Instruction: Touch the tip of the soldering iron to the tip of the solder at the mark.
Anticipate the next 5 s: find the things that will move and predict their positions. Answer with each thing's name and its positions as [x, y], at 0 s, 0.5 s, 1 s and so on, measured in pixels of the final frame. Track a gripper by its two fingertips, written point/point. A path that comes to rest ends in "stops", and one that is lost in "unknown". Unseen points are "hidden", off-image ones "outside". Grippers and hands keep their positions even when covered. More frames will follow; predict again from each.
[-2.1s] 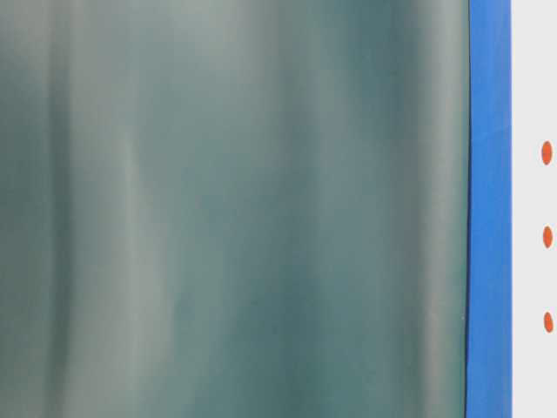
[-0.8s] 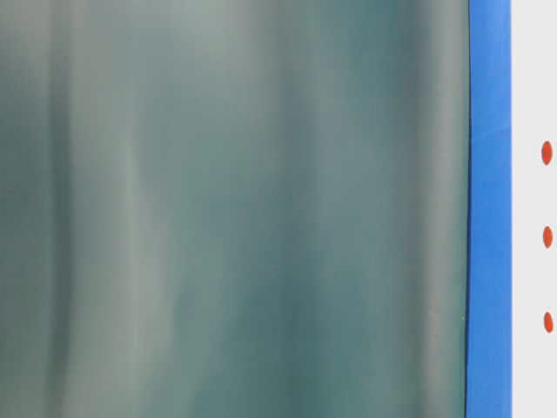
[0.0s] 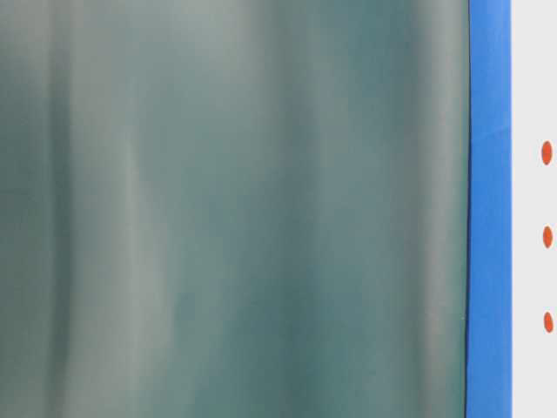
red soldering iron: hidden hidden hidden hidden hidden hidden [478, 11] [437, 63] [434, 66] [437, 68] [447, 85]
yellow solder wire: hidden hidden hidden hidden hidden hidden [549, 370] [481, 353] [477, 353] [518, 370] [539, 374]
right gripper: outside outside outside outside outside outside outside [458, 31]/[449, 33] [456, 36]/[447, 38] [458, 37]/[449, 39] [467, 56]/[458, 58]

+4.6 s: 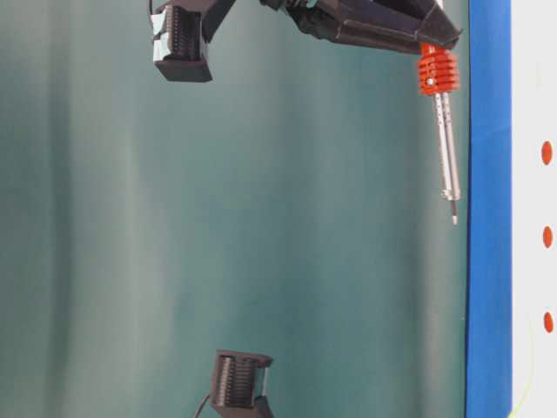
red soldering iron: [438, 68] [450, 90] [462, 113] [478, 167] [493, 176] [501, 176] stops
yellow solder wire: [530, 374] [541, 374] [552, 374] stops
right gripper: [459, 37]/[450, 39] [469, 61]/[461, 63] [480, 85]/[472, 86] [496, 143]/[487, 145] [510, 152]/[501, 154] [519, 151]/[510, 153] stops

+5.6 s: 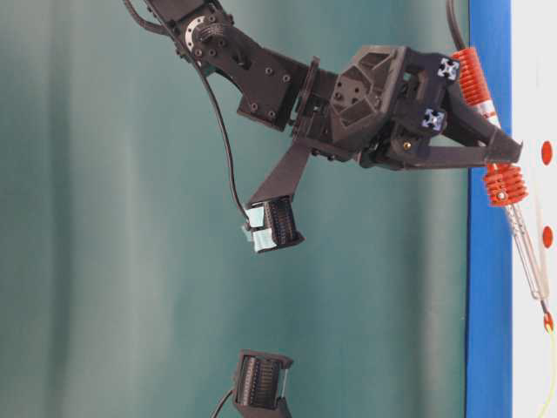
red soldering iron: [502, 176] [491, 143] [479, 111] [468, 78] [465, 77] [463, 77] [471, 78] [486, 83] [502, 88] [508, 91] [508, 91]
yellow solder wire: [554, 374] [535, 383] [516, 392] [497, 400] [499, 374] [507, 349] [539, 331] stops
left gripper: outside outside outside outside outside [514, 374]/[509, 368] [550, 350]/[546, 344] stops
right gripper: [520, 151]/[512, 152] [509, 117]/[500, 118] [497, 83]/[488, 84] [485, 48]/[476, 50] [482, 47]/[473, 49] [481, 47]/[472, 49] [489, 47]/[481, 49] [505, 53]/[496, 55] [521, 59]/[512, 60] [527, 61]/[519, 63] [527, 61]/[519, 63]

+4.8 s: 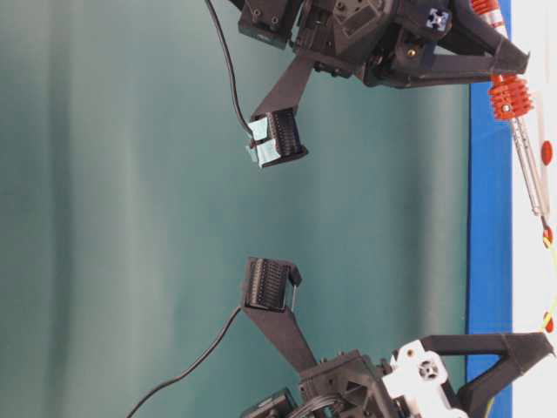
red soldering iron: [508, 91] [508, 91] [508, 91] [508, 91] [508, 91] [492, 76] [462, 37] [460, 10] [466, 10] [477, 9] [503, 10]
yellow solder wire: [541, 330] [542, 331] [542, 331] [529, 335] [487, 350] [457, 366] [460, 365] [467, 348] [481, 309] [497, 295] [498, 290]
left gripper: [553, 349]/[548, 343] [553, 350]/[549, 344] [553, 351]/[549, 345] [540, 355]/[535, 348] [519, 361]/[514, 354] outside outside outside [533, 266]/[529, 259] [548, 260]/[544, 254] [549, 257]/[545, 251]
right gripper: [527, 61]/[519, 63] [527, 61]/[519, 63] [527, 61]/[519, 63] [527, 61]/[519, 63] [527, 61]/[519, 63] [511, 46]/[502, 47] [484, 22]/[475, 24] outside outside outside outside

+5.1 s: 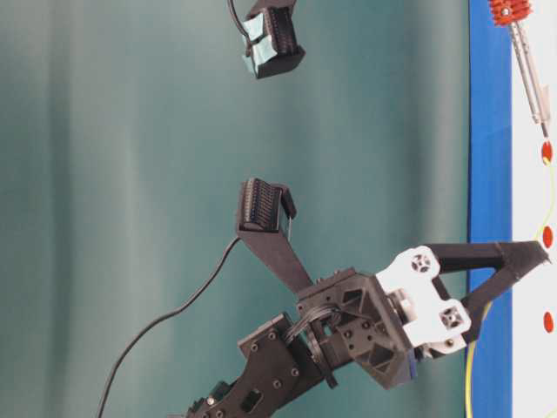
red soldering iron: [510, 10] [511, 13] [511, 13] [511, 13] [511, 14] [511, 14] [511, 15] [511, 15] [508, 17] [433, 14] [394, 11]
yellow solder wire: [498, 290] [496, 289] [496, 285] [495, 285] [496, 285] [496, 285] [496, 285] [437, 299] [434, 332] [413, 349] [409, 356]
left gripper: [548, 256]/[544, 250] [547, 256]/[542, 250] [548, 253]/[544, 246] [547, 253]/[543, 246] [548, 253]/[544, 246] [549, 253]/[544, 246] [548, 253]/[544, 247] [463, 293]/[459, 287] [447, 352]/[442, 346] [416, 403]/[411, 396] outside

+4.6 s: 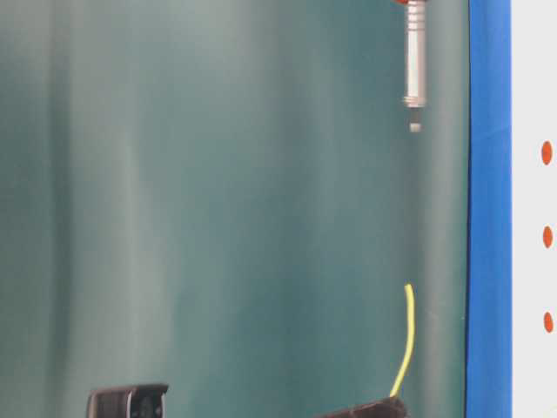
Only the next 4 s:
red soldering iron: [416, 13] [387, 10] [508, 26] hidden hidden hidden hidden hidden hidden

